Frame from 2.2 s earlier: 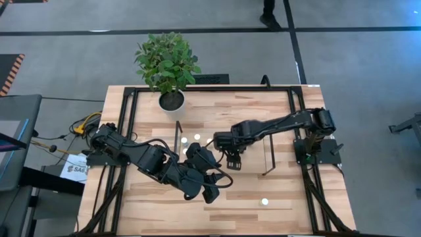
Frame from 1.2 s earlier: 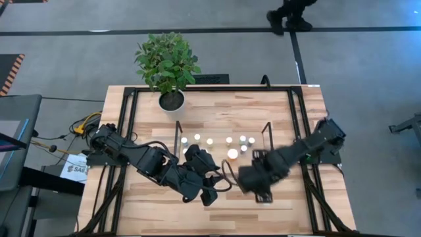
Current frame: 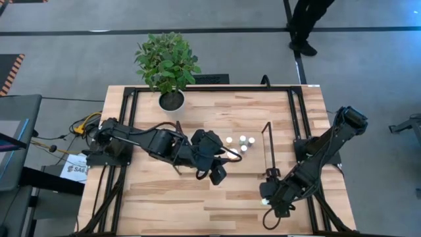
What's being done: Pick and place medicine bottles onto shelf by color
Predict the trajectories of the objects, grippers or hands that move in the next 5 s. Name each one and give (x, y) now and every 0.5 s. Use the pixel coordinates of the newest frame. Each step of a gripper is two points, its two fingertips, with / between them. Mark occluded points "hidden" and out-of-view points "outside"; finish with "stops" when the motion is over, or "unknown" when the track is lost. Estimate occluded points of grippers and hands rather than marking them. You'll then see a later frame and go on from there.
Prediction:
green bottle with white cap: (264, 202) hidden hidden hidden hidden hidden hidden hidden hidden hidden (245, 160)
robot's left gripper: (225, 153)/(229, 160) (225, 153)/(229, 160) (225, 153)/(229, 160) (225, 152)/(229, 159) (225, 152)/(229, 159) (223, 155)/(227, 162) (223, 155)/(227, 162) (223, 155)/(227, 162) (223, 154)/(227, 161) (223, 154)/(227, 161) (215, 156)/(218, 163)
robot's right gripper: (268, 204)/(266, 191) (264, 206)/(262, 193) (264, 210)/(261, 197) (264, 208)/(262, 197) (263, 205)/(262, 200) (254, 191)/(254, 184) (245, 171)/(246, 165) (243, 163)/(244, 158) (242, 164)/(243, 158) (244, 165)/(246, 155) (253, 164)/(253, 153)

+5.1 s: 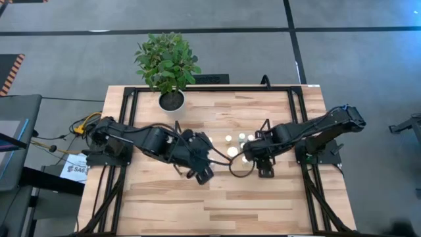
robot's left gripper: (210, 155)/(213, 161) (179, 140)/(184, 147) (171, 131)/(176, 138) (172, 126)/(177, 132) (173, 124)/(179, 130) (174, 125)/(179, 131) (174, 125)/(179, 131) (174, 125)/(179, 131) (179, 120)/(185, 126) (180, 125)/(184, 132) (169, 126)/(172, 131)
robot's right gripper: (256, 165)/(256, 154) (271, 157)/(270, 146) (275, 153)/(273, 143) (280, 141)/(279, 132) (274, 137)/(273, 128) (267, 141)/(265, 133) stops

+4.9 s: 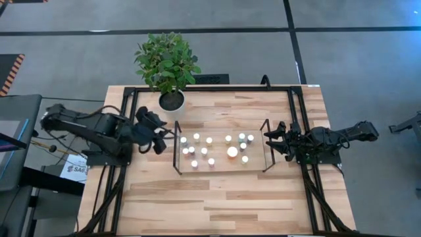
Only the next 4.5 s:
robot's left gripper: (167, 123)/(171, 129) (168, 123)/(170, 128) (154, 111)/(157, 113) (158, 116)/(160, 118) stops

